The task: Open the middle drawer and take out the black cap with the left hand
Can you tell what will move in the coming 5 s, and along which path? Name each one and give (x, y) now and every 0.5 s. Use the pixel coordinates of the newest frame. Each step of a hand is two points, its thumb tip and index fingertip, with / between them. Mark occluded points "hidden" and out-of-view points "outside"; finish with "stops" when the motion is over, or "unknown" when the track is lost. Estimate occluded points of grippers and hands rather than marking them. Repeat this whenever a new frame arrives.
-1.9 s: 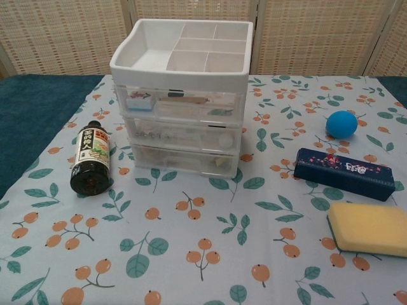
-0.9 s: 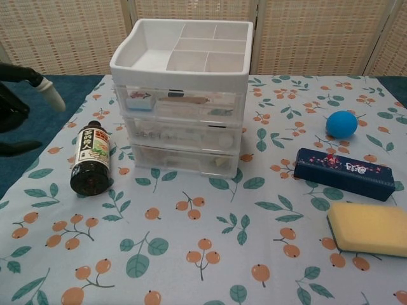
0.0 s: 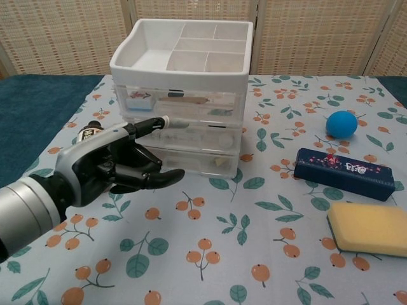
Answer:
black cap: (176, 89) (176, 89) (177, 88) (178, 87) (181, 86) (183, 86) (182, 87) (182, 89) (181, 92) (180, 96) (180, 97)
clear plastic drawer: (182, 94) (182, 94) (182, 94) (184, 92) (187, 91) (190, 90) (190, 91) (189, 94) (189, 98) (188, 101) (188, 102)
left robot hand: (182, 173)/(187, 125) (184, 152)/(180, 118) (188, 140)/(181, 114) (194, 129)/(187, 108) (200, 124)/(194, 106) (205, 121)/(200, 106) (205, 120)/(202, 107) (204, 121)/(203, 109) (202, 128)/(202, 115) (198, 140)/(197, 123) (171, 158)/(177, 130)

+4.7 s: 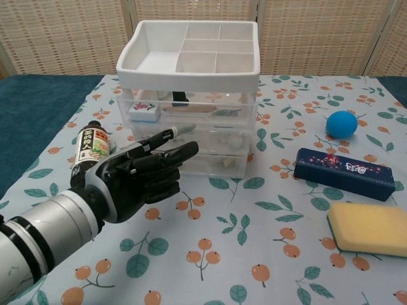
black cap: (180, 97) (180, 97) (180, 97) (180, 97) (180, 97) (179, 99) (176, 110) (173, 121) (172, 128) stops
clear plastic drawer: (188, 102) (188, 102) (188, 102) (188, 102) (188, 102) (188, 106) (187, 118) (186, 129) (185, 135) stops
left robot hand: (196, 147)/(194, 126) (155, 166)/(166, 132) (127, 148)/(145, 105) (115, 142)/(139, 93) (123, 144)/(148, 97) (133, 152)/(158, 113) (130, 160)/(156, 127) (125, 170)/(150, 140) (121, 177)/(147, 147) (110, 166)/(146, 124) (111, 111)/(139, 85)

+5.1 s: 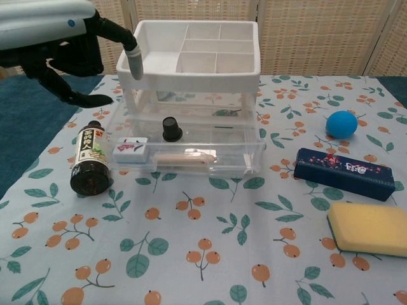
left robot hand: (111, 100)/(138, 78) (143, 113)/(172, 96) (146, 123)/(178, 107) (150, 129)/(182, 114) (151, 131)/(180, 116) (154, 132)/(178, 119) (156, 132)/(176, 121) (159, 133)/(177, 123) (160, 136)/(188, 124) (163, 139)/(179, 130) (162, 135)/(178, 125)

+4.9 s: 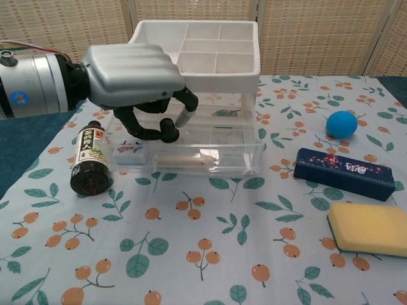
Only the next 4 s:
black cap: (169, 130) (169, 127) (161, 114) (108, 98) (40, 125) (35, 175) (49, 205) (44, 222) (41, 232)
left robot hand: (162, 135)/(178, 125) (162, 132)/(177, 122) (154, 119)/(168, 108) (100, 105)/(114, 90) (33, 132)/(46, 118) (28, 181)/(41, 167) (41, 207)/(57, 194) outside outside

